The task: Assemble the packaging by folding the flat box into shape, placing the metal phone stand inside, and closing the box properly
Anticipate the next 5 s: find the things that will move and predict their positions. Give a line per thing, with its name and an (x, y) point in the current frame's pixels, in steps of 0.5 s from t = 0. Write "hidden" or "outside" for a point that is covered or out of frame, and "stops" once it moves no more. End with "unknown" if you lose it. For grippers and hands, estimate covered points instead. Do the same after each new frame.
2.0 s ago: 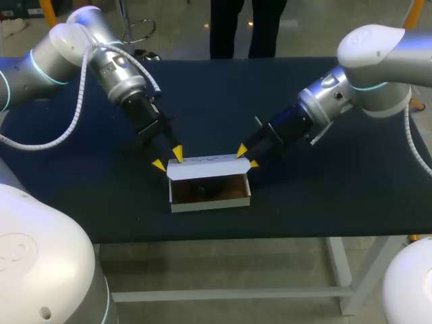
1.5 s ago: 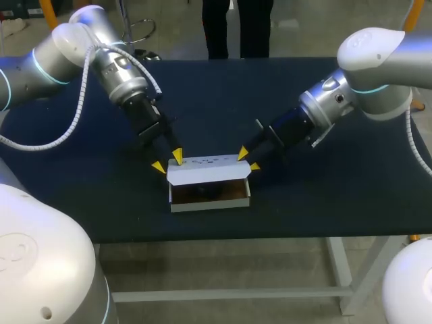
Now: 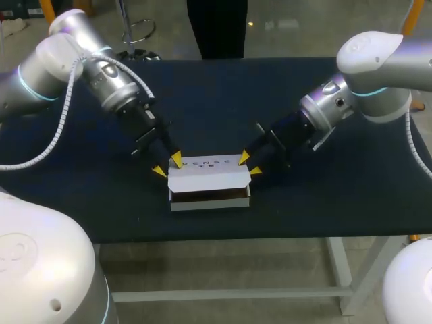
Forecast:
robot's left gripper: (170, 167) (170, 165) (170, 166) (170, 165) (170, 163) (172, 160) (173, 156) stops
robot's right gripper: (248, 168) (247, 166) (247, 165) (247, 164) (246, 162) (245, 160) stops

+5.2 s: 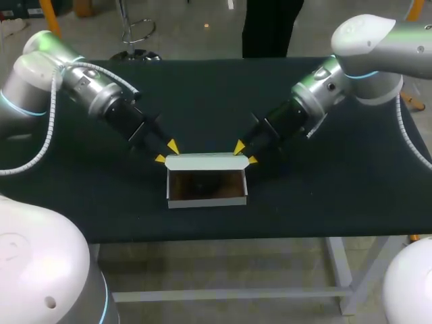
robot's left gripper: (170, 156) (170, 156) (170, 157) (171, 160) (171, 164) (170, 166) (170, 168) (169, 170) (166, 167) (159, 163) (152, 139)
robot's right gripper: (243, 158) (242, 158) (242, 159) (242, 160) (243, 163) (242, 165) stops

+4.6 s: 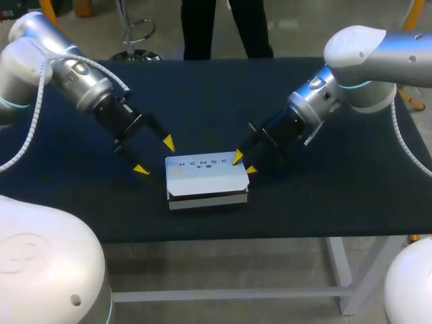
robot's left gripper: (157, 159) (155, 135) (159, 134) (165, 142) (173, 160) (178, 162) (183, 168) (187, 177) stops

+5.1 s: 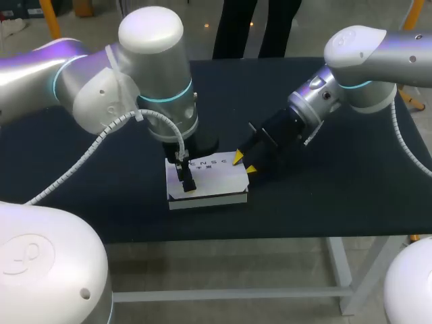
robot's left gripper: (187, 175) (187, 175) (188, 176) (189, 177) (189, 178) (189, 180) (188, 182) (188, 184) stops
robot's right gripper: (242, 168) (242, 168) (242, 168) (242, 168) (242, 168) (244, 169) (246, 168) (249, 168) (248, 171) (245, 175) (243, 179)

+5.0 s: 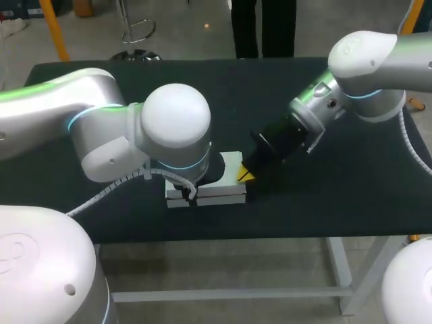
robot's left gripper: (188, 185) (188, 186) (186, 187) (184, 185) (176, 182) (179, 186) (178, 187) (177, 192) (180, 187) (177, 192) (180, 187)

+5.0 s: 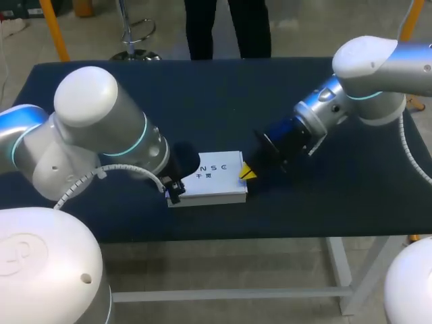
white cardboard box: (206, 179) (206, 179) (206, 179) (206, 179) (206, 179) (206, 179) (206, 179) (206, 179) (205, 174) (202, 158) (198, 141)
robot's left gripper: (180, 187) (183, 186) (183, 192) (193, 203) (209, 219) (217, 225) (217, 218) (217, 209) (215, 197) (211, 179) (202, 153)
robot's right gripper: (245, 177) (261, 146) (276, 132) (288, 128) (314, 119) (316, 121) (318, 117) (325, 114) (329, 111) stops

